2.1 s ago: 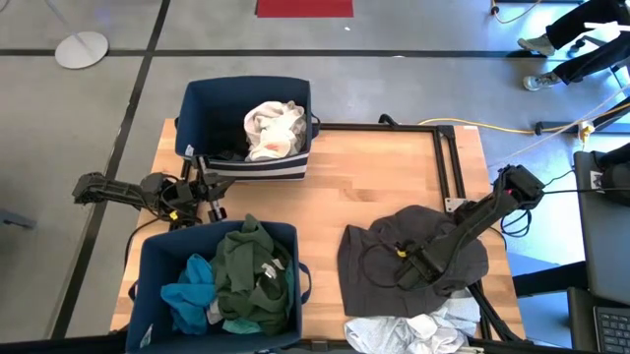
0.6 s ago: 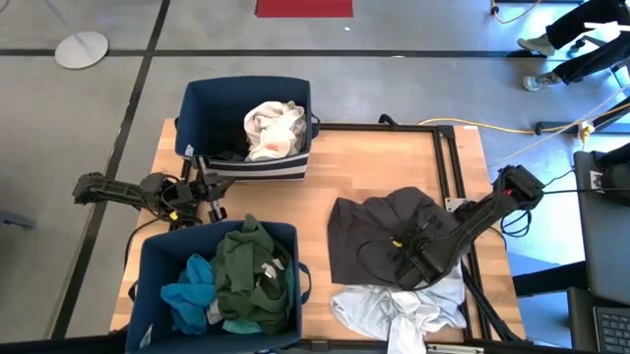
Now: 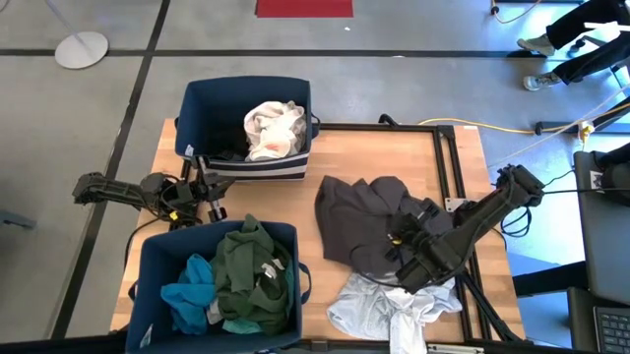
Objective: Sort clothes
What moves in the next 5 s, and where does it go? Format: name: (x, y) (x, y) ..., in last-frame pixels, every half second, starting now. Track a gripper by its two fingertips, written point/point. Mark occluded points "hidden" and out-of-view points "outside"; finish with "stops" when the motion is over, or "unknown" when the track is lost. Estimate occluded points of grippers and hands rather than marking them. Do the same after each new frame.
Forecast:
dark gray garment: (376, 225) (360, 206) (343, 195) (317, 206) (292, 218) (267, 231) (247, 245) (243, 258) (239, 268) stops
robot's left gripper: (233, 179)/(233, 179) (233, 179)/(233, 179) (232, 178)/(232, 178) (230, 177)/(230, 177) (230, 177)/(230, 177) (230, 177)/(230, 177) (230, 177)/(230, 177) (230, 177)/(230, 177) (230, 177)/(230, 177) (228, 169)/(228, 169) (234, 155)/(234, 155)
robot's right gripper: (390, 213)/(390, 213) (378, 192)/(378, 192) (365, 177)/(365, 177) (343, 159)/(343, 158) (309, 178)/(309, 178) (298, 176)/(298, 176) (253, 215)/(253, 215) (240, 260)/(240, 258) (257, 276)/(253, 255) (318, 261)/(318, 237) (361, 211)/(370, 194)

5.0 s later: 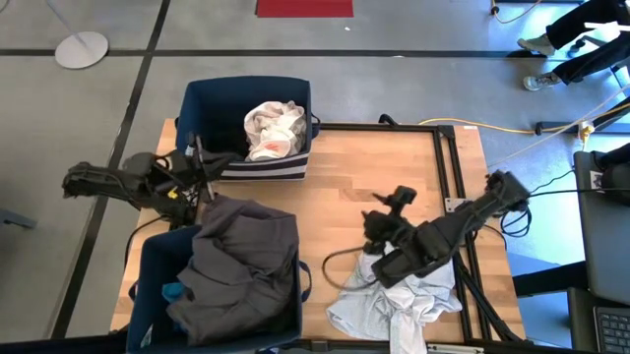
dark gray garment: (237, 271) (237, 271) (238, 271) (239, 271) (238, 276) (235, 283) stops
robot's left gripper: (234, 155)/(234, 155) (252, 143)/(252, 143) (275, 221)/(275, 221) (253, 268)/(253, 268) (238, 293)/(238, 293) (227, 302)/(227, 302) (240, 273)/(240, 273) (283, 246)/(283, 246) stops
robot's right gripper: (361, 211)/(370, 194) (377, 204)/(389, 192) (370, 215)/(381, 203) (369, 217)/(380, 205) (369, 217)/(379, 205) (369, 215)/(379, 203) (368, 215)/(379, 203) (364, 225)/(374, 213) (367, 263)/(371, 248) (375, 281)/(377, 265) (370, 272)/(373, 255)

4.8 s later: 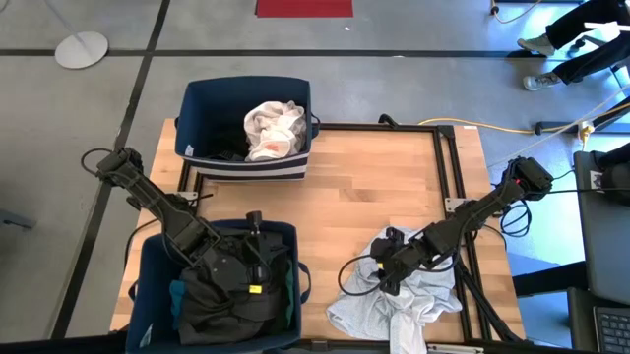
light blue patterned shirt: (398, 287) (398, 287) (398, 287) (398, 287) (396, 285) (392, 276) (391, 263) (387, 255) (372, 236) (334, 241) (296, 246)
robot's left gripper: (287, 246)/(287, 246) (287, 246)/(287, 246) (287, 246)/(287, 246) (287, 246)/(287, 246) (287, 246)/(287, 246) (287, 246)/(287, 246) (287, 246)/(287, 246) (286, 245)/(286, 245) (270, 227)/(270, 227) (253, 197)/(253, 197) (249, 169)/(249, 169)
robot's right gripper: (372, 274)/(374, 258) (378, 280)/(381, 254) (387, 292)/(388, 266) (390, 292)/(392, 266) (384, 290)/(388, 266) (382, 273)/(385, 255) (386, 252)/(386, 249) (382, 241)/(383, 238) (368, 227)/(369, 223) (353, 205)/(355, 201) (318, 210)/(318, 205)

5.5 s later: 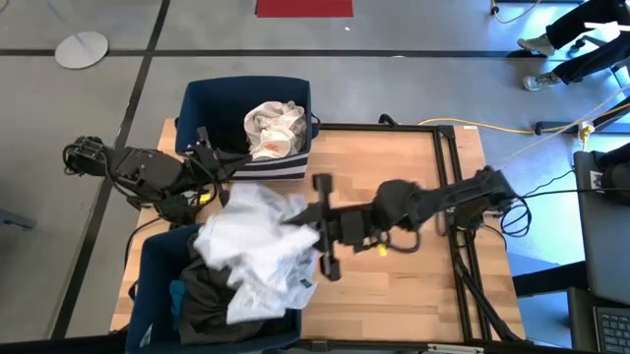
light blue patterned shirt: (258, 252) (252, 265) (251, 266) (251, 267) (250, 268) (246, 275) (242, 285) (245, 284) (248, 281) stops
robot's left gripper: (250, 155)/(250, 155) (249, 158)/(249, 158) (248, 161)/(248, 161) (248, 161)/(248, 161) (248, 161)/(248, 161) (247, 162)/(247, 162) (247, 162)/(247, 162) (247, 162)/(247, 162) (247, 162)/(247, 162) (251, 178)/(251, 178) (258, 190)/(258, 190)
robot's right gripper: (281, 233)/(280, 227) (248, 258)/(246, 251) (257, 267)/(252, 247) (306, 252)/(304, 227) (315, 235)/(317, 215) (287, 241)/(289, 219) (277, 241)/(280, 219) (276, 224)/(284, 203) (264, 282)/(259, 259) (294, 261)/(293, 234) (346, 242)/(348, 217)

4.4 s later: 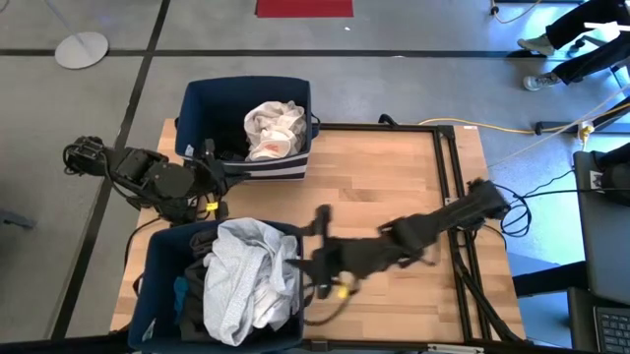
dark gray garment: (231, 287) (231, 287) (231, 287) (231, 287) (231, 285) (233, 264) (235, 261) (239, 252) (240, 249) (240, 254) (240, 269)
light blue patterned shirt: (251, 279) (251, 279) (251, 279) (251, 279) (251, 277) (252, 255) (253, 255) (258, 245) (258, 242) (259, 246) (259, 262)
navy fabric basket: (220, 287) (220, 287) (220, 287) (220, 287) (219, 285) (221, 264) (224, 261) (229, 252) (231, 249) (231, 254) (231, 269)
robot's left gripper: (249, 173)/(249, 173) (258, 191)/(258, 191) (261, 188)/(261, 188) (263, 195)/(263, 195) (261, 185)/(261, 185) (261, 173)/(261, 173) (255, 155)/(255, 155) (250, 154)/(250, 154) (244, 137)/(244, 137) (245, 141)/(245, 141) (257, 172)/(257, 172)
robot's right gripper: (280, 264)/(279, 239) (339, 246)/(341, 221) (355, 237)/(359, 215) (355, 241)/(360, 220) stops

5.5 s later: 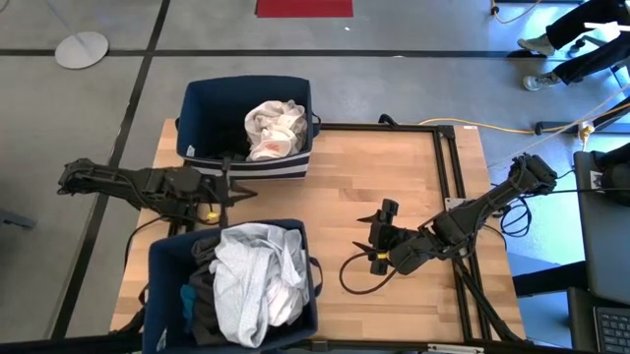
robot's left gripper: (257, 195)/(257, 195) (258, 207)/(258, 207) (259, 208)/(259, 208) (256, 210)/(256, 210) (253, 207)/(253, 207) (253, 207)/(253, 207) (253, 207)/(253, 207) (253, 204)/(253, 204) (246, 202)/(246, 202) stops
robot's right gripper: (353, 242)/(358, 221) (353, 242)/(358, 221) (353, 242)/(358, 221) (354, 242)/(359, 221) (378, 237)/(380, 218) (389, 219)/(388, 200) (392, 215)/(391, 197) stops

